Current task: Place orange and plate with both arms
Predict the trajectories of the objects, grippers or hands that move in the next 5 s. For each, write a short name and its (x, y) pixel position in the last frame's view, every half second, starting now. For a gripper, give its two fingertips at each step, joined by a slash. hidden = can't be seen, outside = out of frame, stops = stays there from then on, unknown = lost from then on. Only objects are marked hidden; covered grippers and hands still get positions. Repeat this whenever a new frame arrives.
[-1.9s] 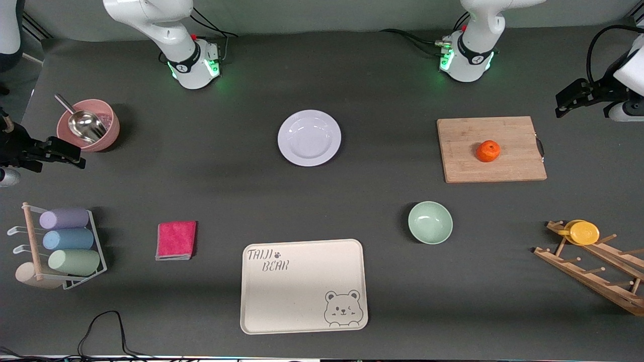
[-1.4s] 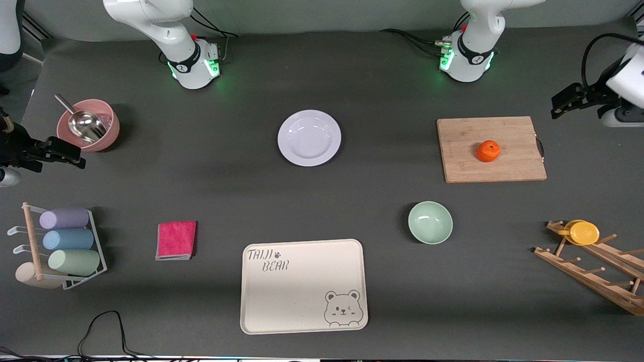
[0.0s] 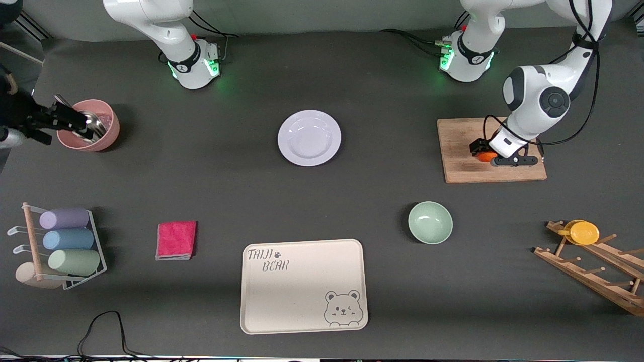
orange fruit: (486, 152) (485, 152) (489, 146) (472, 122) (388, 98) (318, 107) hidden hidden (312, 138) stops
robot's left gripper: (474, 154)/(500, 154) (476, 154)/(497, 154) (479, 155)/(498, 154) (470, 126)/(494, 122) (373, 98)/(396, 90) (310, 118)/(329, 112) (305, 136)/(322, 130) (299, 141)/(321, 134) (314, 143)/(340, 134) (372, 153)/(404, 143) (474, 163)/(510, 156)
robot's right gripper: (52, 142)/(90, 138) (81, 117)/(117, 115) (109, 106)/(144, 103) (128, 107)/(153, 100) (167, 116)/(178, 103) (196, 134)/(200, 122) (209, 145)/(212, 134) (216, 149)/(219, 138) (217, 149)/(220, 140) (220, 148)/(222, 142) (223, 149)/(225, 144)

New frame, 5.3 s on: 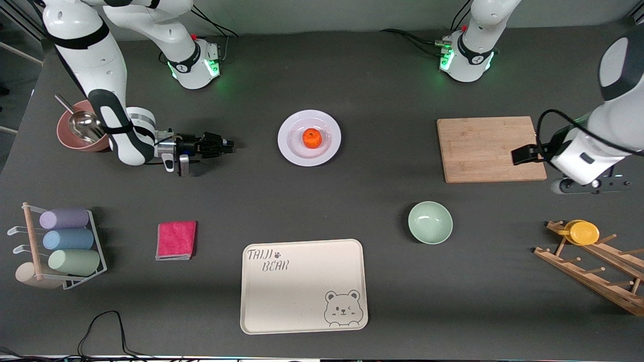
orange fruit: (312, 138) (312, 138) (312, 138) (312, 138) (314, 139) (314, 145) (308, 165) (306, 221) (311, 267) (315, 281) (313, 277)
pale lavender plate: (309, 138) (309, 138) (309, 138) (309, 138) (311, 139) (311, 145) (304, 164) (302, 220) (308, 266) (312, 280) (311, 276)
robot's left gripper: (515, 161)/(554, 159) (560, 163)/(599, 159) (592, 156)/(633, 149) (587, 144)/(631, 138) (561, 129)/(604, 127) (562, 125)/(600, 124) (565, 125)/(603, 123) (565, 125)/(603, 123) (566, 121)/(604, 119) (558, 118)/(598, 118) (556, 118)/(597, 118)
robot's right gripper: (232, 149)/(233, 144) (261, 149)/(262, 144) (280, 151)/(282, 145) (289, 150)/(291, 146) (290, 150)/(291, 149) (287, 154)/(287, 154) (279, 173)/(279, 172) (273, 232)/(273, 231) (277, 281)/(277, 281) (283, 288)/(283, 288) (284, 282)/(284, 282)

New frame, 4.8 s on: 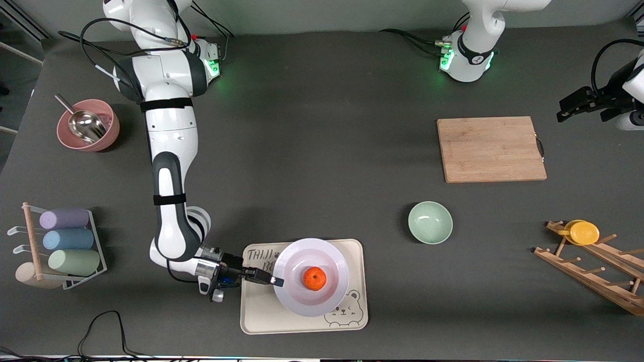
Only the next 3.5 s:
robot's right gripper: (284, 284)/(284, 284) (284, 282)/(284, 281) (282, 282)/(285, 281) (275, 282)/(281, 278) (216, 279)/(233, 267) (109, 247)/(138, 232) (54, 183)/(93, 171) (42, 161)/(82, 153)

